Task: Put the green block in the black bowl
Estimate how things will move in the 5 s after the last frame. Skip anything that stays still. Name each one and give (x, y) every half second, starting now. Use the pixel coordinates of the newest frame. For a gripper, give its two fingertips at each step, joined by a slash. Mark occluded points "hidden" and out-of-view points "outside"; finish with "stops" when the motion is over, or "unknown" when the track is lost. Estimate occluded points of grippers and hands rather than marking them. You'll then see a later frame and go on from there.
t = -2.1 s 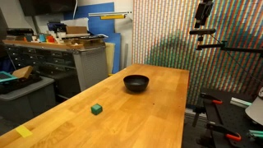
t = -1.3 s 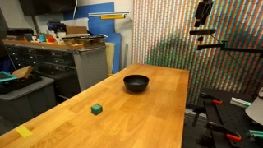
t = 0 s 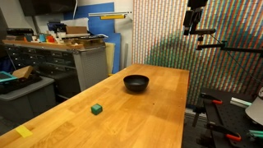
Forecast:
green block: (97, 109) (97, 109) (97, 109) (97, 109) (97, 109) (97, 109) (97, 109) (97, 109) (97, 109) (98, 108) (98, 103)
gripper: (192, 32)/(186, 35) (178, 41)/(171, 46) (164, 51)/(154, 58) (149, 64)/(136, 71) (131, 79)/(115, 85) (117, 90)/(100, 98) (110, 97)/(95, 107) (107, 98)/(94, 108) (106, 102)/(92, 112) (102, 107)/(96, 111) (102, 104)/(96, 108)

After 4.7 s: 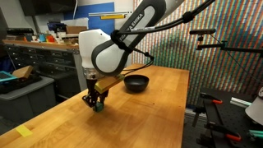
green block: (98, 107) (97, 100) (97, 85) (101, 70) (118, 63) (130, 65) (136, 72) (138, 77) (138, 82) (139, 86) (139, 86)
gripper: (102, 106)/(96, 110) (101, 99)/(95, 104) (96, 85)/(89, 88) (105, 70)/(99, 72) (122, 62)/(116, 64) (134, 65)/(129, 67) (139, 71)/(134, 73) (141, 78)/(136, 79) (142, 80)/(134, 82) (142, 75)/(130, 77) (143, 61)/(131, 63)

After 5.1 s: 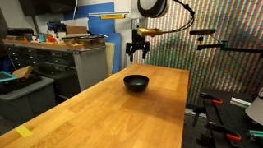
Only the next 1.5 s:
gripper: (143, 59)/(132, 61) (145, 50)/(133, 53) stops

